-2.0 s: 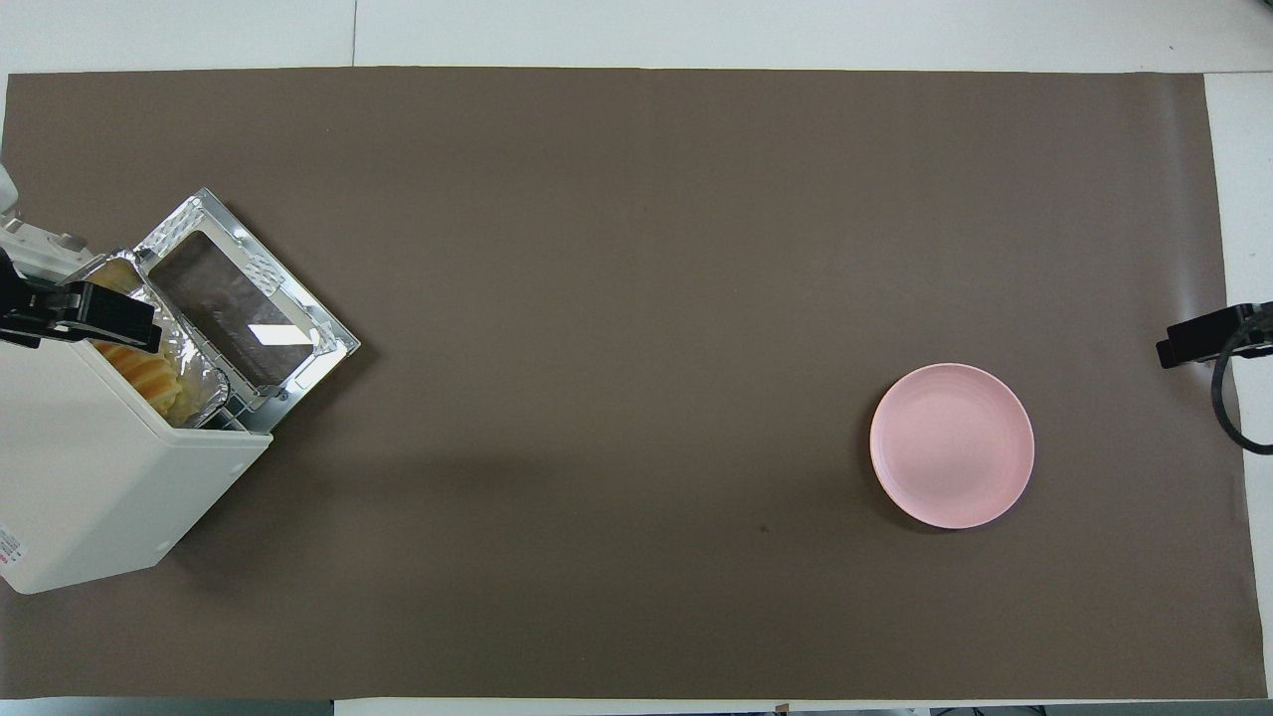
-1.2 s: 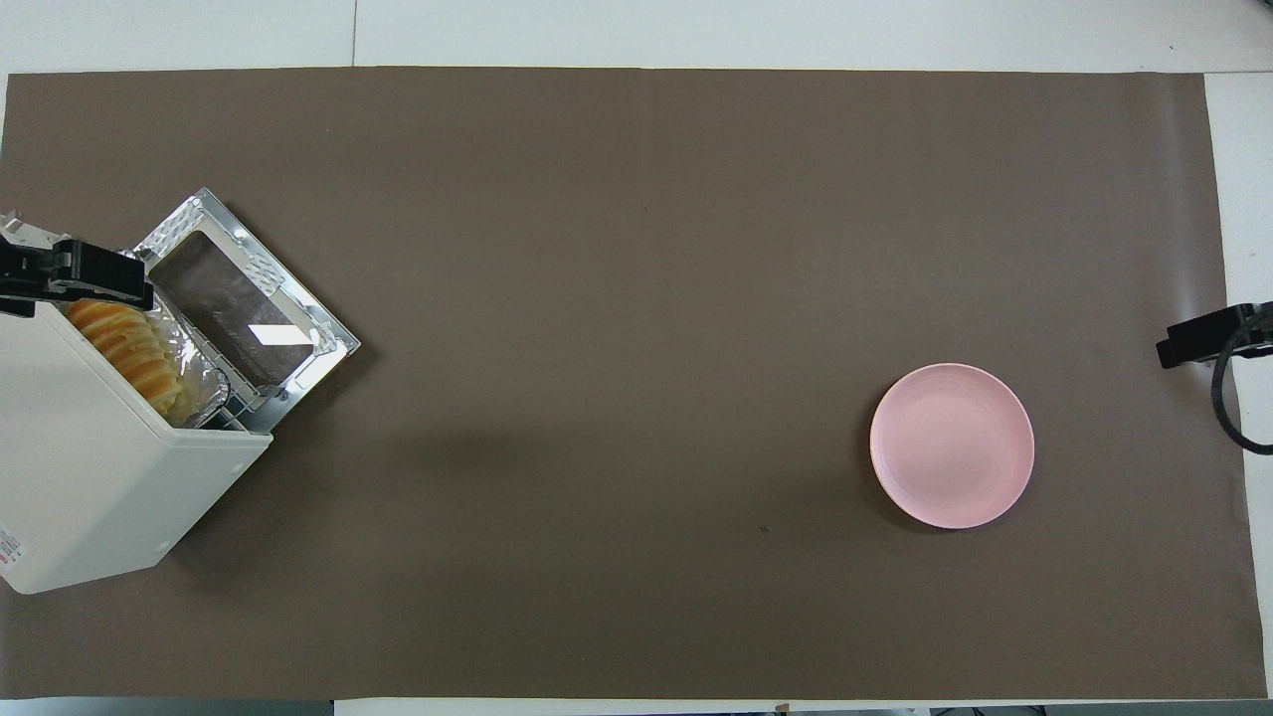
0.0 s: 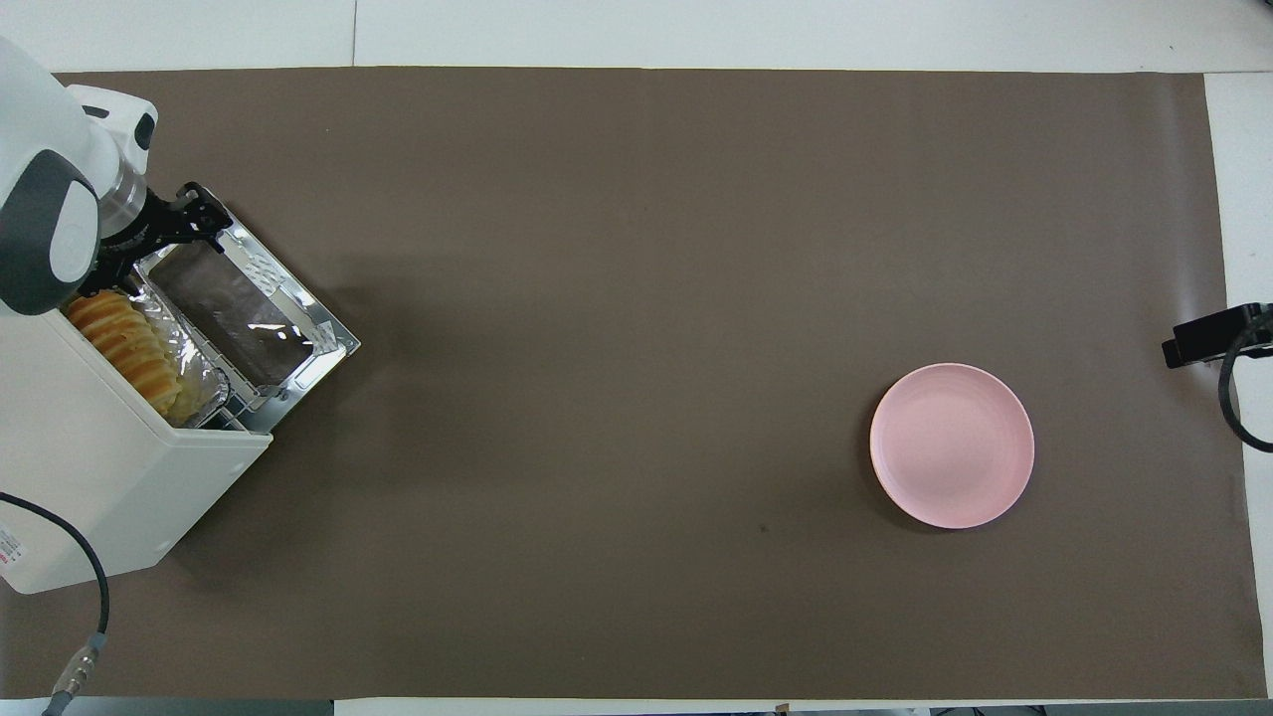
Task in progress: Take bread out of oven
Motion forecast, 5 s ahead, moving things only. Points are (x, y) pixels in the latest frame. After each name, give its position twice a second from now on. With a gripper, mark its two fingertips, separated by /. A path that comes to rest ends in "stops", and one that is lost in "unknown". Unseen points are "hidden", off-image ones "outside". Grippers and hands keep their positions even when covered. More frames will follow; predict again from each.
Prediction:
aluminium foil tray: (135, 350) (135, 350) (168, 336) (372, 285) (551, 328) (595, 355) stops
golden ridged bread loaf: (125, 352) (125, 352) (158, 324) hidden (546, 313) (587, 341) stops
robot's left gripper: (215, 254)/(139, 296) (229, 280)/(164, 319) (220, 300)/(213, 304) (416, 232)/(415, 233) (619, 334)/(617, 334) (648, 346)/(627, 345) (517, 261)/(431, 275) (216, 317)/(105, 317) (165, 368)/(47, 369) (140, 367)/(22, 372) (140, 370)/(24, 376)
robot's right gripper: outside/(1171, 353) outside/(1170, 353) outside/(1169, 353) outside/(1169, 353) outside/(1170, 361) outside/(1172, 361) outside/(1170, 361) (1131, 328)/(1026, 336) (883, 313)/(797, 306) (734, 329)/(661, 312) (704, 329)/(635, 311)

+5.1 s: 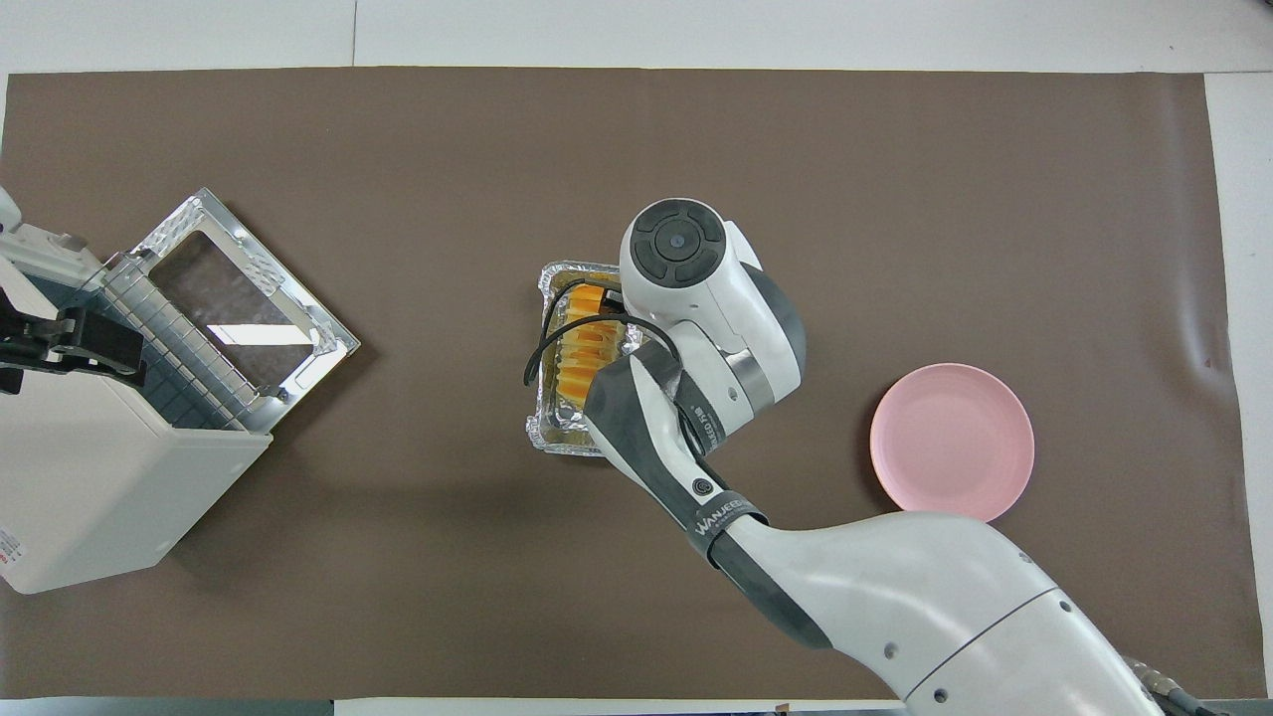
aluminium foil tray: (595, 358) (596, 358) (600, 355) (656, 319) (815, 241) (879, 224) (887, 213) (896, 203) stops
golden ridged bread loaf: (587, 344) (589, 345) (594, 343) (651, 306) (808, 228) (863, 212) (868, 203) (874, 194) stops
robot's right gripper: (701, 334)/(633, 317) (682, 339)/(648, 331) (660, 323)/(659, 323) (749, 247)/(748, 246) (887, 204)/(886, 204) (925, 190)/(924, 189) (952, 179)/(951, 179) (946, 164)/(933, 163) (971, 180)/(904, 182) (967, 185)/(895, 191) (951, 184)/(877, 191)

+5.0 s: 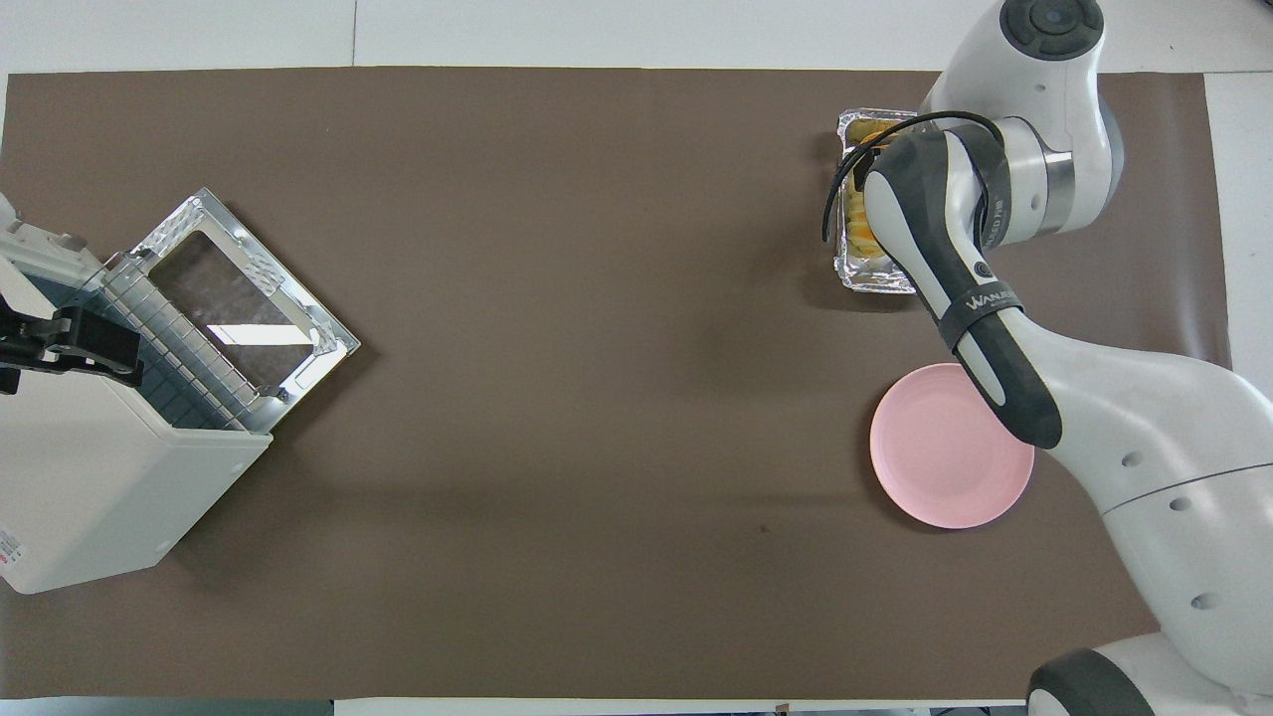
golden ridged bread loaf: (875, 193) (875, 193) (875, 193) (879, 193) (881, 191) (891, 193) (918, 198) (954, 329) (938, 410) (929, 421) (929, 422)
robot's right gripper: (950, 184)/(876, 191) (926, 184)/(854, 190) (930, 184)/(859, 190) (919, 186)/(850, 189) (891, 187)/(874, 187) (895, 188)/(887, 188) (941, 204)/(932, 204) (970, 334)/(961, 333) (946, 405)/(938, 405) (935, 414)/(927, 414) (953, 420)/(910, 419)

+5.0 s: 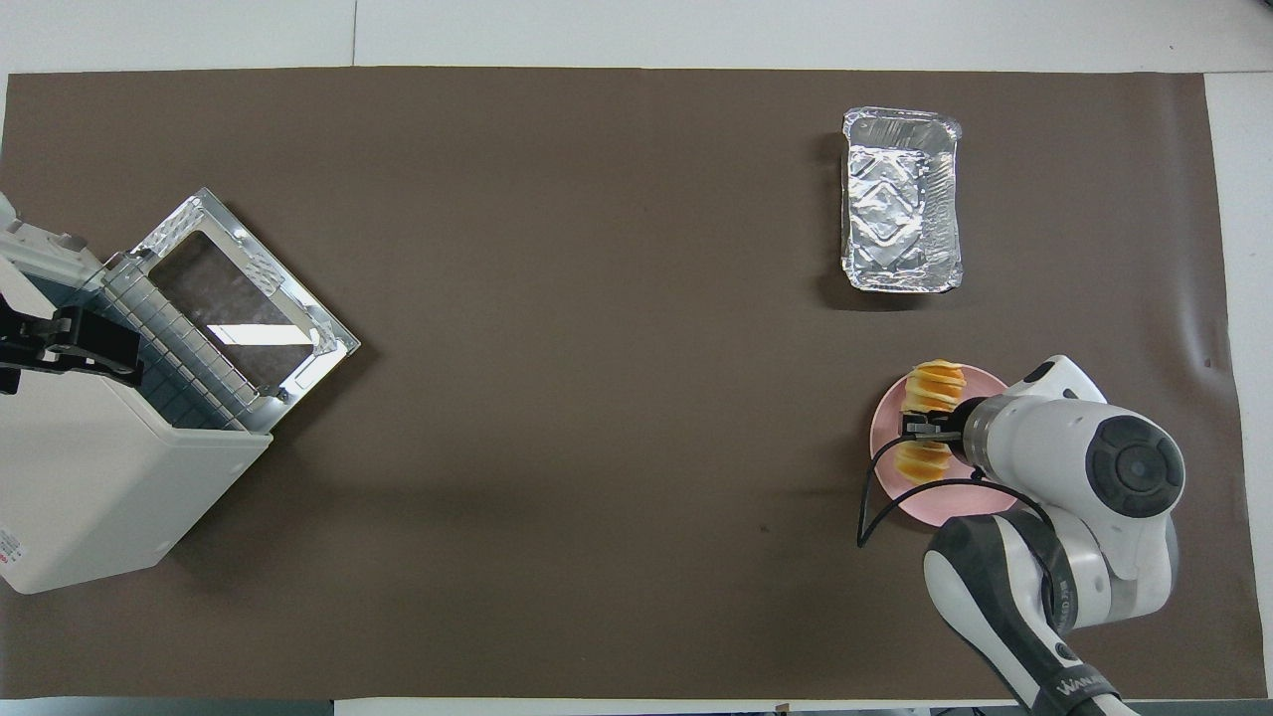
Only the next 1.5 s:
robot's right gripper: (955, 421)/(909, 420) (1021, 383)/(937, 382) (1158, 298)/(1060, 311) outside/(1201, 343)

